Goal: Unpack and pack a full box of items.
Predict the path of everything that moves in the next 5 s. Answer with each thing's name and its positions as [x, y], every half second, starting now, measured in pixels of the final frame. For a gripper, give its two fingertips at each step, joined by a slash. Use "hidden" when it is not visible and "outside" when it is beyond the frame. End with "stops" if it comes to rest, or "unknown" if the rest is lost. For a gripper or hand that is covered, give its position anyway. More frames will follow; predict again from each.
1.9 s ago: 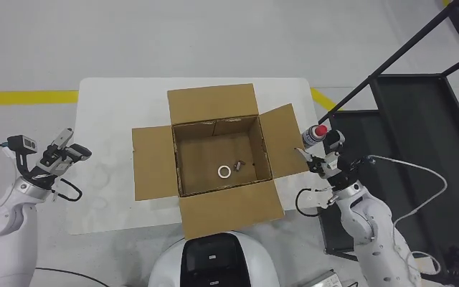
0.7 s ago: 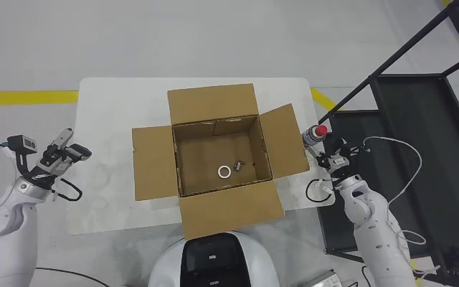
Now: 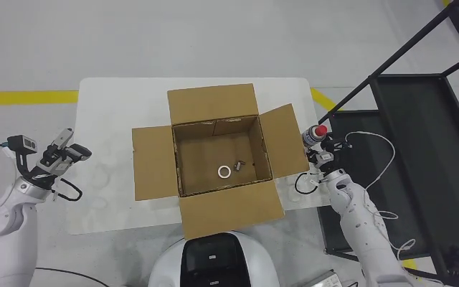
spray can with red cap: [313, 136] [312, 134] [314, 130] [320, 121] [298, 123] [245, 150] [238, 148] [231, 147] [224, 145] stops
robot's left gripper: [88, 145]/[68, 130] [88, 145]/[68, 130] [88, 145]/[68, 130] [88, 145]/[68, 130] [88, 145]/[68, 130] [88, 145]/[68, 130] [88, 145]/[68, 130] [90, 146]/[76, 131] [104, 149]/[97, 134] [107, 149]/[101, 134] [125, 139]/[118, 123]
robot's right gripper: [295, 144]/[324, 137] [291, 140]/[318, 133] [298, 132]/[311, 129] [319, 117]/[337, 111] [281, 130]/[301, 114] [236, 158]/[248, 141] [221, 175]/[241, 140] [220, 182]/[243, 141] [243, 177]/[261, 141] [244, 179]/[260, 144] [277, 156]/[279, 131]

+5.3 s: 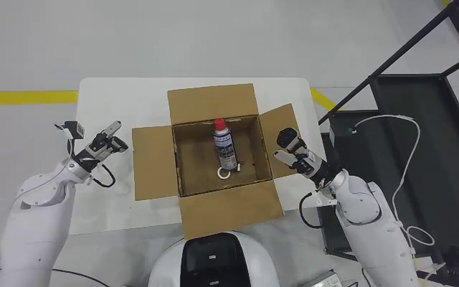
spray can with red cap: [224, 145] [224, 145] [224, 145] [224, 145] [224, 145] [224, 145] [223, 145] [222, 145] [218, 145] [211, 144] [209, 144]
cardboard box: [220, 158] [220, 158] [220, 158] [221, 158] [222, 159] [222, 159] [221, 159] [219, 159] [214, 159] [205, 157] [202, 156]
white ring: [224, 172] [224, 172] [224, 172] [223, 173] [223, 173] [223, 173] [222, 173] [221, 173] [216, 173] [209, 173] [206, 173]
clear tape strip: hidden hidden hidden [294, 156] [294, 156] [294, 156] [293, 156] [290, 156] [286, 158] [280, 162] [278, 164]
robot's left gripper: [126, 139]/[118, 122] [140, 139]/[132, 122] [148, 128]/[130, 114] [174, 128]/[160, 111] [180, 135]/[178, 123] [178, 137]/[184, 130] [154, 124]/[144, 112] [146, 130]/[135, 119] [127, 129]/[115, 115] [120, 127]/[108, 113] [121, 141]/[107, 134]
robot's right gripper: [276, 156]/[279, 131] [300, 136]/[298, 120] [315, 125]/[317, 123] [295, 147]/[293, 144] [256, 168]/[253, 161] [243, 173]/[246, 165] [271, 160]/[270, 153] [268, 161]/[274, 161] [250, 167]/[257, 165] [246, 171]/[251, 166] [252, 144]/[256, 134]

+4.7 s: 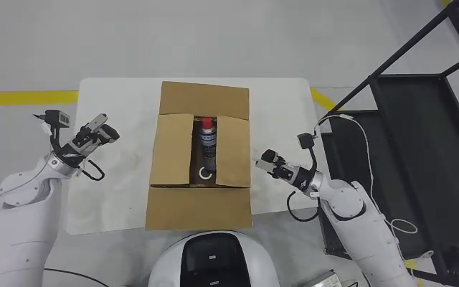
spray can with red cap: [209, 144] [209, 144] [209, 144] [209, 144] [208, 144] [206, 146] [204, 154] [203, 155] [203, 162] stops
cardboard box: [202, 156] [202, 156] [202, 156] [202, 156] [201, 160] [199, 166] [193, 174] [193, 175] stops
white ring: [206, 173] [206, 173] [206, 173] [206, 173] [205, 173] [204, 175] [200, 182] [200, 182] [200, 186] stops
clear tape strip: [278, 164] [278, 164] [278, 164] [278, 164] [278, 164] [278, 166] [275, 174] stops
robot's left gripper: [117, 127]/[103, 116] [122, 149]/[102, 144] [127, 156]/[109, 153] [128, 163]/[114, 163] [124, 161]/[111, 161] [123, 160]/[112, 160] [121, 156]/[110, 154] [122, 155]/[111, 152] [118, 153]/[103, 151] [134, 153]/[119, 153] [141, 154]/[123, 153]
robot's right gripper: [257, 164]/[261, 155] [249, 136]/[255, 127] [251, 128]/[259, 121] [242, 108]/[254, 106] [246, 94]/[246, 96] [248, 106]/[242, 101] [253, 126]/[244, 111] [246, 141]/[234, 120] [236, 167]/[231, 148] [230, 171]/[233, 152] [238, 163]/[234, 141]

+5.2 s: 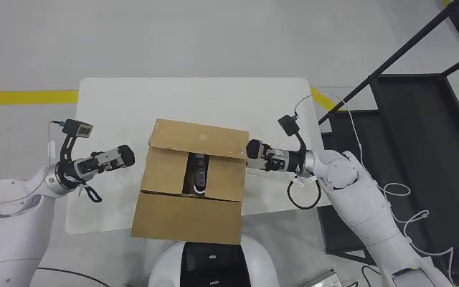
cardboard box: [193, 178] [193, 178] [193, 178] [193, 174] [195, 164] stops
robot's left gripper: [136, 153]/[117, 153] [128, 151]/[107, 152] [123, 150]/[103, 152] [118, 148]/[99, 146] [116, 147]/[96, 145] [133, 157]/[111, 159] [135, 160]/[115, 161] [148, 159]/[130, 152] [152, 148]/[132, 141] [159, 151]/[148, 143] [156, 153]/[147, 145]
robot's right gripper: [248, 166]/[245, 147] [259, 198]/[262, 186] [246, 218]/[249, 211] [241, 225]/[232, 221] [259, 190]/[240, 186] [247, 173]/[236, 164] [243, 166]/[234, 160] [244, 163]/[235, 161] [245, 160]/[238, 159] [255, 155]/[245, 151] [272, 165]/[265, 163]

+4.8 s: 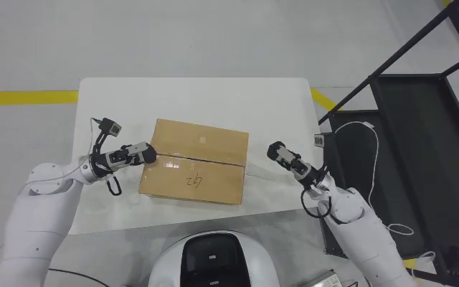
cardboard box: [195, 162] [195, 162] [195, 162] [195, 162] [195, 162] [193, 162] [190, 163] [187, 162] stops
clear tape strip: [275, 174] [275, 174] [275, 174] [274, 172] [266, 164] [253, 161] [239, 161] [230, 159] [222, 156] [215, 159] [213, 159]
robot's left gripper: [155, 153]/[145, 145] [156, 153]/[147, 145] [156, 153]/[147, 145] [156, 153]/[147, 145] [156, 153]/[147, 145] [156, 153]/[147, 146] [153, 154]/[143, 146] [152, 152]/[141, 144] [127, 139]/[105, 129] [105, 137]/[77, 128] [101, 138]/[71, 130]
robot's right gripper: [280, 150]/[268, 145] [262, 180]/[254, 183] [254, 178]/[244, 190] [262, 161]/[249, 169] [266, 166]/[249, 160] [254, 171]/[241, 160] [234, 172]/[227, 160] [224, 171]/[221, 149] [204, 172]/[203, 154] [187, 176]/[191, 160] [181, 171]/[188, 154]

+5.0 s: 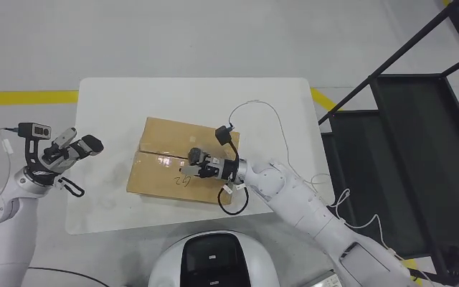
robot's left gripper: [101, 138]/[71, 130] [91, 140]/[56, 134] [87, 144]/[48, 138] [74, 143]/[35, 138] [69, 144]/[29, 139] [61, 147]/[21, 142] [59, 148]/[20, 143] [63, 148]/[25, 143] [67, 148]/[30, 142] [69, 147]/[32, 142] [66, 148]/[27, 143]
robot's right gripper: [181, 171]/[188, 154] [176, 166]/[183, 152] [172, 160]/[180, 154] [163, 160]/[175, 153] [152, 159]/[166, 152] [134, 159]/[150, 153] [126, 146]/[143, 145] [125, 143]/[142, 146] [133, 134]/[145, 135] [146, 142]/[162, 147] [141, 142]/[159, 149]

